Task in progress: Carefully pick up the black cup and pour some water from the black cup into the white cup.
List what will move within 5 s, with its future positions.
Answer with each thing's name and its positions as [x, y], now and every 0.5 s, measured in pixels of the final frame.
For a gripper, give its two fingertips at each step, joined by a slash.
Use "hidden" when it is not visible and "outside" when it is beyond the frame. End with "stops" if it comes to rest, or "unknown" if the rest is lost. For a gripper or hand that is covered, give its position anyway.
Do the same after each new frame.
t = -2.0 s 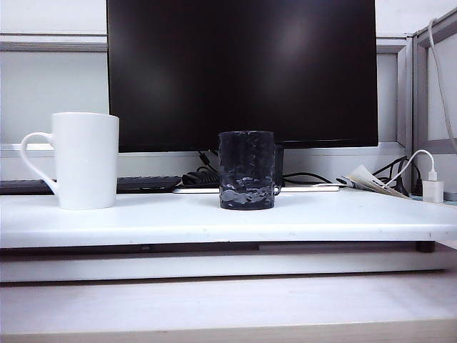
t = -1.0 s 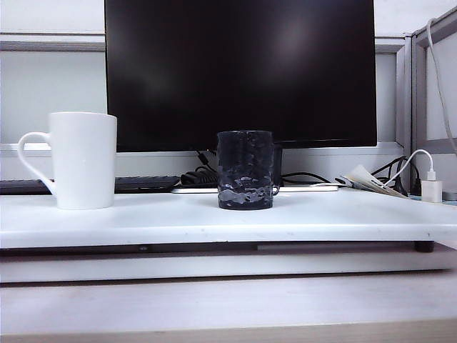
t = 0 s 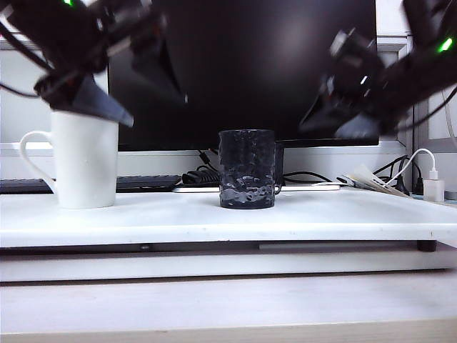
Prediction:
black textured glass cup: [248, 170] [245, 170] [234, 169] [230, 169] [232, 169] [240, 169] [244, 158] [227, 61] [167, 55] [149, 71] [151, 87]
robot's left gripper: [134, 122]/[186, 102] [137, 124]/[189, 103] [136, 126]/[188, 105] [135, 131]/[187, 110] [131, 138]/[184, 117] [127, 143]/[181, 123] [120, 126]/[173, 110] [34, 10]/outside [15, 66]/[68, 47] [19, 95]/[73, 78] [12, 107]/[68, 90]
robot's right gripper: [303, 125]/[338, 134] [283, 153]/[316, 165] [263, 166]/[296, 167] [251, 168]/[285, 173] [259, 159]/[280, 163] [268, 161]/[270, 161] [270, 155]/[271, 156] [271, 28]/[272, 29] [196, 49]/[197, 50] [174, 60]/[175, 60] [176, 73]/[177, 73]

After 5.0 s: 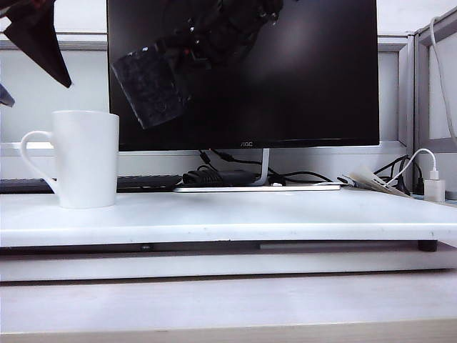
black textured glass cup: [151, 86] [143, 96] [142, 101] [148, 102] [155, 101] [149, 81] [149, 78] [149, 77] [151, 73] [148, 68] [145, 63]
robot's left gripper: [12, 107]/[68, 89] [11, 119]/[68, 103] [11, 120]/[68, 104] [11, 121]/[68, 105] [11, 121]/[68, 105] [10, 122]/[68, 106] [10, 122]/[68, 105] [8, 124]/[66, 108] [8, 125]/[66, 108] stops
robot's right gripper: [176, 73]/[178, 73] [164, 74]/[165, 73] [157, 74]/[158, 73] [161, 74]/[162, 73] [165, 73]/[166, 72] [158, 48]/[159, 47] [155, 47]/[155, 46] [150, 43]/[151, 42] [150, 40]/[150, 39] [144, 33]/[145, 32] [144, 29]/[144, 27]

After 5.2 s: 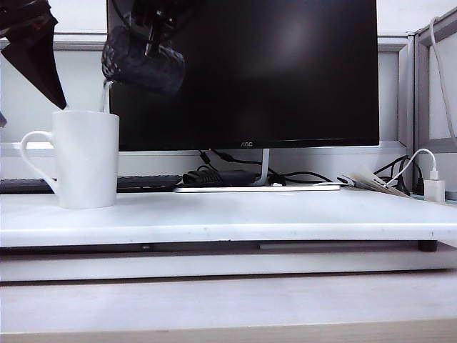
black textured glass cup: [144, 61] [144, 59] hidden hidden [294, 91] [278, 148] [282, 168] [269, 168] [264, 169] stops
robot's left gripper: [4, 126]/[63, 110] [2, 128]/[61, 113] [10, 125]/[68, 106] [91, 13]/outside [153, 38]/outside [187, 86]/[230, 50] [187, 86]/[230, 50] [186, 86]/[230, 49] outside outside outside
robot's right gripper: [139, 24]/[140, 23] [138, 22]/[138, 20] outside outside [333, 80]/[335, 80] [307, 144]/[308, 144] [319, 159]/[320, 160] [301, 121]/[328, 126] outside outside [440, 40]/outside

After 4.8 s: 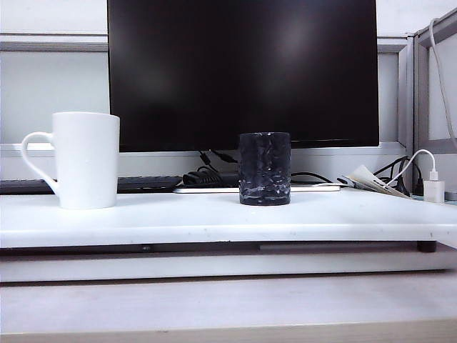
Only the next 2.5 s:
robot's left gripper: outside outside/[36, 110] outside outside outside outside
robot's right gripper: outside [435, 135]/outside outside outside outside outside

